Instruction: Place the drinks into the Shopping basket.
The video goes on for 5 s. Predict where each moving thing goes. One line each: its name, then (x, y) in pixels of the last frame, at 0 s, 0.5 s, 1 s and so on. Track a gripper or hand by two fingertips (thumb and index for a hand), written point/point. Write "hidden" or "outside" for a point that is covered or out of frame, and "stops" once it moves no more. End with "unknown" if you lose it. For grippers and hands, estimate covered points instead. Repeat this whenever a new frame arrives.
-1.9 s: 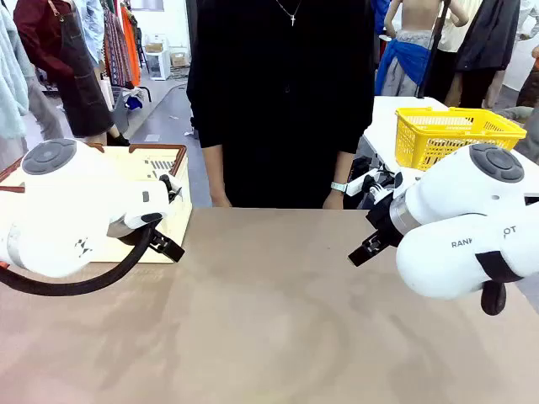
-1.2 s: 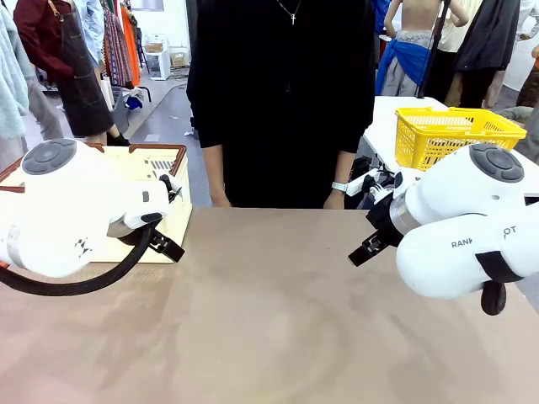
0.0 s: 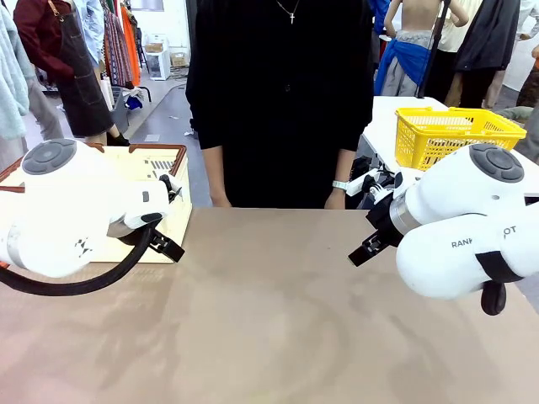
blue Pocari Sweat can: hidden hidden hidden hidden hidden (353, 119) (360, 184) (399, 259) (406, 278) (409, 283) (412, 284)
hand on the left: (232, 217)/(227, 230) (234, 220)/(229, 232) (236, 223)/(230, 236) (236, 224)/(230, 237) (234, 222)/(228, 235) (233, 219)/(227, 232) (233, 214)/(227, 226) (233, 210)/(227, 221) stops
hand on the right: (324, 213)/(329, 226) (347, 189)/(351, 198) (432, 115)/(432, 122) (425, 129)/(432, 139) (409, 107)/(418, 124) (356, 106)/(344, 123) (359, 172)/(350, 193) (390, 248)/(399, 276) (384, 270)/(411, 300) (379, 276)/(418, 306) (381, 275)/(425, 304)
robot's left gripper: (177, 258)/(149, 239) (201, 285)/(177, 277) (94, 185)/(98, 209) outside outside outside stops
robot's right gripper: (380, 239)/(353, 258) (370, 290)/(346, 298) (466, 243)/(476, 214) outside outside outside outside outside outside outside (515, 216)/(518, 187)

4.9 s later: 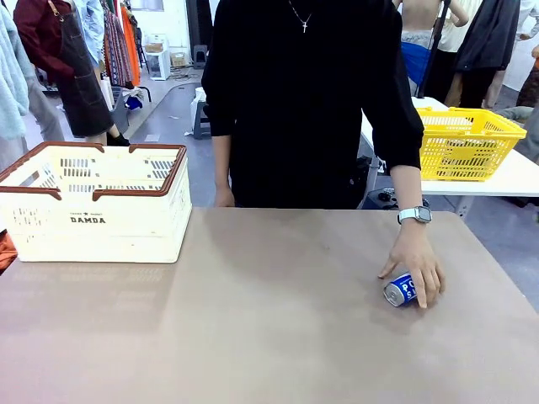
blue Pocari Sweat can: hidden hidden hidden hidden hidden hidden hidden hidden (444, 130) (423, 132) (316, 159)
hand on the left: (234, 208)/(228, 219) (231, 209)/(225, 220) (222, 214)/(216, 225) (210, 217)/(203, 229) (200, 215)/(193, 227) (203, 218)/(197, 230) (219, 224)/(212, 236) (232, 224)/(226, 236) (239, 218)/(234, 231) (256, 208)/(250, 218) (267, 171)/(266, 182)
hand on the right: (380, 277)/(424, 307) (384, 267)/(428, 289) (373, 227)/(412, 235) (331, 204)/(349, 209) (309, 210)/(315, 219) (328, 202)/(332, 212) (394, 146)/(392, 154) (434, 125)/(437, 131) (437, 122)/(445, 131) (413, 114)/(435, 115) (310, 137)/(327, 150)
robot's right gripper: (534, 218)/outside outside outside outside (484, 221)/(454, 210) (459, 229)/(423, 233) (459, 229)/(423, 235) (430, 231)/(424, 260) (414, 229)/(422, 264) (414, 253)/(430, 286) (408, 266)/(426, 297)

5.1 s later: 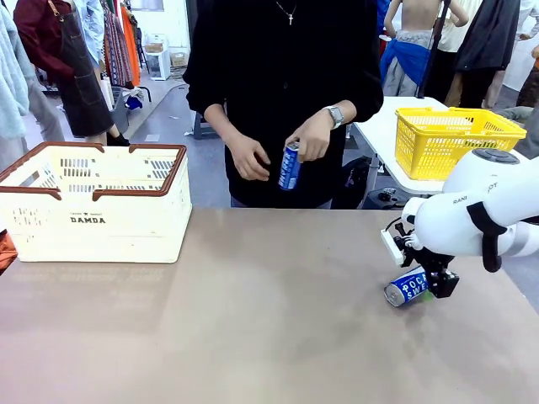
blue Pocari Sweat can: (412, 284) (411, 283) (415, 284) (462, 270) (479, 261) (402, 259) (433, 263) (506, 271) (510, 254) (441, 252) (314, 243)
blue Pocari Sweat can: (291, 166) (279, 162) (266, 160) (258, 165) (252, 195) (252, 296) (251, 332) (253, 338) stops
hand on the left: (269, 162)/(269, 174) (271, 150)/(273, 165) (266, 143)/(268, 162) (258, 147)/(259, 167) (260, 183)/(249, 208) (268, 293)/(238, 320) (273, 336)/(230, 361) (278, 340)/(224, 364) (283, 327)/(226, 353) (268, 183)/(267, 190) (189, 202)/(183, 215)
hand on the right: (286, 143)/(301, 159) (294, 155)/(303, 173) (320, 194)/(326, 208) (327, 212)/(332, 223) (333, 212)/(338, 224) (330, 208)/(336, 217) (327, 205)/(333, 212) (325, 205)/(331, 210) (324, 205)/(330, 210) (310, 210)/(316, 221) (295, 210)/(299, 221)
robot's right gripper: (407, 266)/(425, 297) (408, 274)/(420, 294) (409, 276)/(421, 294) (455, 271)/(467, 291) (476, 256)/(486, 279) (406, 259)/(409, 278) (400, 258)/(395, 271) (519, 287)/(507, 286) (509, 272)/(497, 261) (440, 265)/(426, 260) (326, 256)/(306, 252)

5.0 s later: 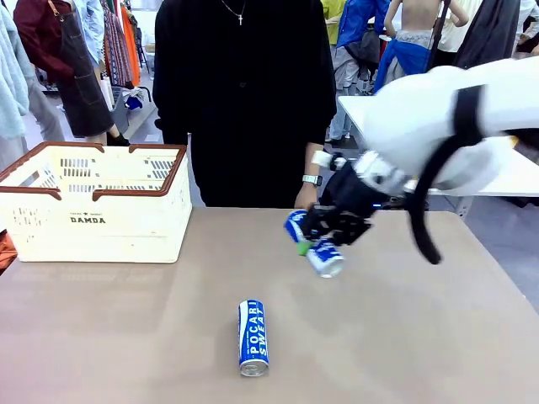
blue Pocari Sweat can: (314, 243) (296, 247) (282, 253) (278, 261) (276, 267) stops
green soda can: hidden hidden hidden hidden hidden hidden hidden (458, 134) (452, 114) (394, 132) (307, 145)
hand on the left: (189, 202)/(183, 215) (190, 205)/(184, 218) (197, 209)/(191, 222) (218, 215)/(211, 227) (242, 217)/(236, 229) (245, 215)/(239, 228) (243, 214)/(237, 227) (241, 213)/(235, 225) (252, 209)/(245, 219) (281, 184)/(281, 198) (300, 144)/(314, 166)
hand on the right: (295, 210)/(299, 221) outside outside outside outside outside outside (443, 127)/(459, 131) (441, 106)/(458, 115) (383, 120)/(402, 139) (297, 136)/(311, 157)
robot's right gripper: (326, 256)/(306, 252) (295, 253)/(273, 253) (290, 264)/(268, 263) (288, 268)/(267, 267) (289, 273)/(267, 272) (295, 265)/(262, 263) (314, 248)/(280, 243) (431, 234)/(420, 206) (482, 226)/(503, 185) stops

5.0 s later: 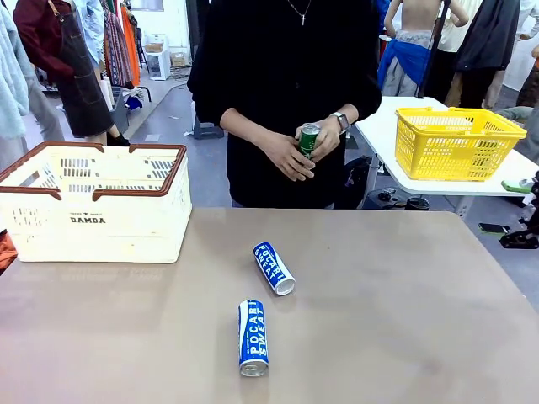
green soda can: (307, 145) (307, 149) (350, 198) (393, 246) (436, 295) stops
hand on the left: (300, 144)/(314, 166) (300, 149)/(312, 171) (279, 167)/(285, 183) (259, 185)/(258, 195) (238, 203)/(231, 207) (233, 204)/(225, 206) outside outside outside outside (205, 210)/(198, 221)
hand on the right: (297, 136)/(311, 157) (306, 163)/(311, 176) (343, 209)/(356, 223) (380, 254)/(401, 270) (417, 300)/(446, 316) (377, 253)/(398, 263) (322, 209)/(328, 219) (297, 210)/(302, 221) (302, 210)/(307, 221) (306, 210)/(312, 220) (309, 206)/(316, 212)
robot's left gripper: outside (171, 179)/(138, 195) (190, 187)/(156, 201) (226, 200)/(189, 208) (163, 174)/(129, 194) (200, 208)/(162, 222) (274, 245)/(233, 246) (293, 256)/(256, 258) (296, 260)/(261, 264) (293, 269)/(259, 272) (288, 269)/(265, 271)

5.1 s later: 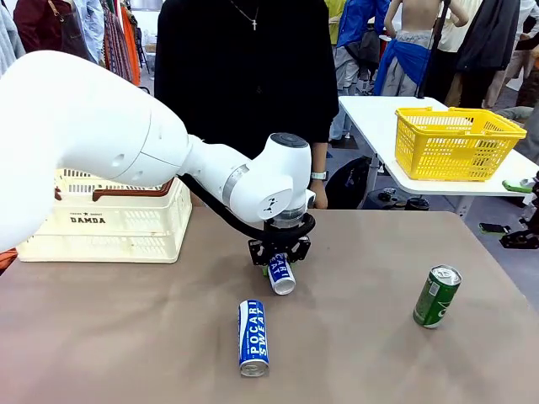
blue Pocari Sweat can: (279, 268) (280, 244) (200, 226) (109, 232) (107, 217) (121, 149) (124, 125) (120, 132) (115, 171) (120, 196) (129, 217)
hand on the left: (205, 210)/(198, 221) (221, 213)/(214, 224) (227, 211)/(221, 223) (233, 212)/(227, 224) (235, 213)/(229, 225) stops
hand on the right: (310, 205)/(317, 210) (316, 210)/(321, 221) (328, 210)/(333, 221) (327, 212)/(332, 222) (332, 212)/(337, 223) stops
robot's left gripper: (287, 269)/(266, 271) (289, 252)/(268, 253) (233, 228)/(207, 227) (117, 245)/(102, 237) (122, 225)/(105, 222) (145, 119)/(126, 125) (134, 133)/(114, 133) (137, 136)/(117, 136) (129, 174)/(110, 175) (134, 198)/(115, 199) (137, 196)/(112, 198)

